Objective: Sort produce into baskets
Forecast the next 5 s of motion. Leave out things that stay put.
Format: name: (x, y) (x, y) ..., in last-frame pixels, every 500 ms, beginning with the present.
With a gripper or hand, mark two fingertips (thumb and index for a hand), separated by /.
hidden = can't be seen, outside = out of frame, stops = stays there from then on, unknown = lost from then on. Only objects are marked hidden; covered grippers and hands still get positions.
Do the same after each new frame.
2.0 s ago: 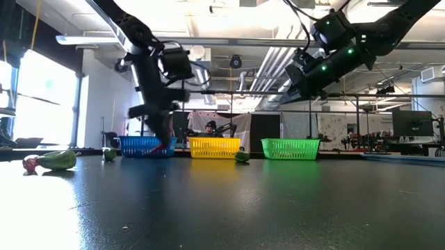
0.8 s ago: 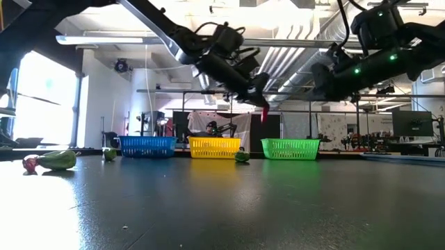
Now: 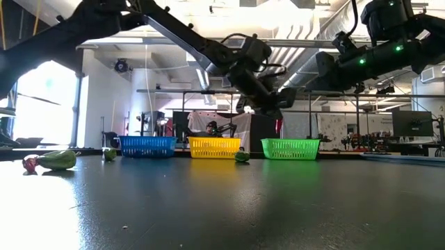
red chili pepper: (279, 124) (279, 128) (277, 143) (280, 148) (291, 154) stops
left gripper: (280, 119)/(282, 117) (279, 123)/(282, 121) (277, 138)/(281, 136) (276, 140)/(283, 137) (280, 130)/(286, 127) (267, 112)/(272, 109) (254, 95)/(257, 92) (197, 70)/(200, 67) outside outside outside
right gripper: (305, 90)/(304, 87) (305, 90)/(304, 87) (305, 90)/(304, 87) (305, 90)/(304, 87) (305, 92)/(304, 89) (305, 93)/(304, 90) (306, 94)/(305, 91) (307, 96)/(306, 94) (309, 99)/(308, 96) stops

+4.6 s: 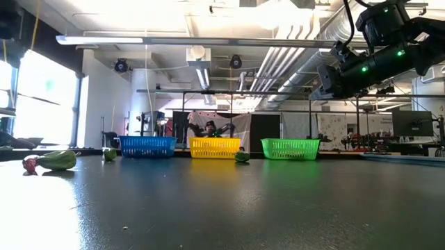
left gripper: outside outside outside outside outside (102, 83)/(111, 79) (223, 77)/(226, 72) (270, 94)/(273, 90) (289, 109)/(292, 105) (287, 128)/(292, 124) (282, 137)/(287, 133)
right gripper: (309, 99)/(309, 97) (310, 101)/(309, 98) (310, 103)/(309, 100) (310, 103)/(309, 100) (310, 103)/(309, 100) (310, 103)/(310, 100) (311, 104)/(311, 102) (312, 107)/(311, 104) stops

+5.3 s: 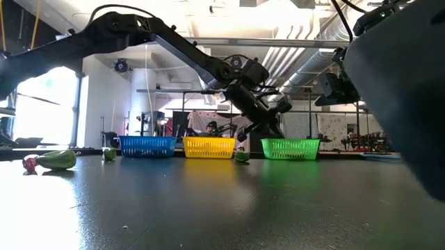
red chili pepper: hidden hidden hidden hidden hidden hidden hidden hidden hidden (399, 135) (256, 124)
left gripper: (280, 140)/(285, 137) (278, 139)/(286, 135) (282, 120)/(290, 116) (300, 107)/(303, 103) (275, 94)/(277, 91) (240, 67)/(242, 63) (222, 55)/(223, 51) (223, 54)/(224, 50) (219, 57)/(220, 53) (198, 55)/(199, 51) (181, 53)/(181, 49)
right gripper: (315, 106)/(314, 103) (315, 106)/(314, 103) (315, 105)/(314, 102) (314, 103)/(313, 100) (321, 109)/(320, 106) (337, 99)/(336, 94) (381, 108)/(378, 104) outside outside (395, 138)/(385, 134) (248, 122)/(244, 118)

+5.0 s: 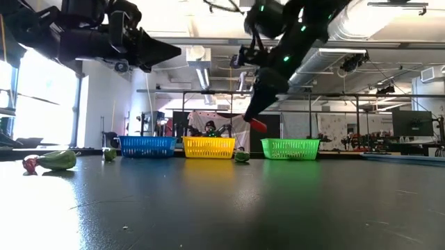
red chili pepper: (256, 124) (272, 134) (279, 147) hidden hidden hidden hidden hidden hidden hidden hidden
red chili pepper: (31, 164) (31, 164) (31, 164) (31, 164) (31, 164) (35, 152) (48, 121) (60, 91) (129, 62) (199, 33) (244, 15)
green chayote squash: (57, 160) (57, 160) (57, 160) (57, 160) (57, 160) (61, 160) (72, 160) (82, 160) stops
left gripper: (181, 53)/(181, 49) (177, 71)/(178, 67) (166, 89)/(169, 86) (80, 97)/(96, 107) (30, 134)/(58, 136) (14, 152)/(44, 146) (27, 131)/(46, 127) (40, 110)/(47, 108) (118, 80)/(122, 76) (195, 50)/(198, 45) (245, 31)/(246, 26)
right gripper: (248, 122)/(244, 118) (267, 133)/(264, 130) (278, 139)/(272, 137) (280, 131)/(275, 129) (285, 118)/(281, 115) (288, 107)/(284, 104) (285, 101)/(282, 98) (283, 96)/(280, 92) (269, 69)/(266, 61) (255, 42)/(253, 29) (247, 21)/(241, 4)

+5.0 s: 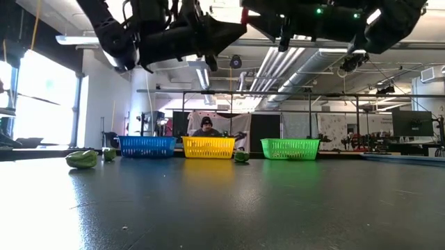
red chili pepper: (245, 15) (248, 16) (258, 30) (269, 78) (279, 126) (280, 149) hidden hidden hidden hidden hidden
green chayote squash: (82, 160) (82, 160) (82, 160) (82, 160) (82, 160) (82, 160) (82, 160) (83, 160) (97, 155) (146, 142) (194, 128)
left gripper: (245, 31)/(246, 26) (246, 42)/(246, 36) (238, 66)/(239, 59) (216, 76)/(219, 70) (195, 86)/(199, 82) (144, 98)/(155, 100) (85, 118)/(105, 122) (83, 151)/(88, 148) (95, 161)/(100, 158) (143, 146)/(148, 142) (192, 130)/(196, 127)
right gripper: (247, 20)/(241, 3) (247, 15)/(242, 9) (256, 26)/(253, 22) (267, 75)/(264, 72) (279, 124)/(275, 121) (283, 140)/(277, 137) (282, 135)/(279, 132) (289, 128)/(286, 125) (288, 127)/(286, 125) (287, 126)/(285, 123) (285, 125)/(283, 122)

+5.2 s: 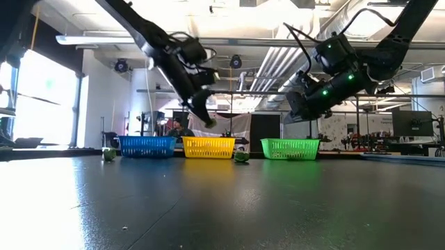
green chayote squash: (210, 124) (225, 133) (224, 140) (223, 149) stops
left gripper: (208, 125)/(212, 122) (222, 135)/(226, 131) (222, 140)/(227, 136) (225, 135)/(231, 132) (217, 115)/(222, 112) (205, 92)/(208, 89) (192, 75)/(193, 72) (189, 74)/(191, 71) (185, 74)/(187, 70) (175, 72)/(177, 68) (168, 70)/(169, 67)
right gripper: (284, 124)/(283, 122) (282, 124)/(281, 121) (282, 124)/(281, 121) (282, 124)/(281, 121) (292, 130)/(289, 127) (304, 137)/(300, 133) (373, 134)/(367, 130) outside outside outside (332, 149)/(327, 144)
hand on the left: outside outside (21, 94)/(38, 76) (67, 53)/(56, 57) outside outside outside outside outside outside outside

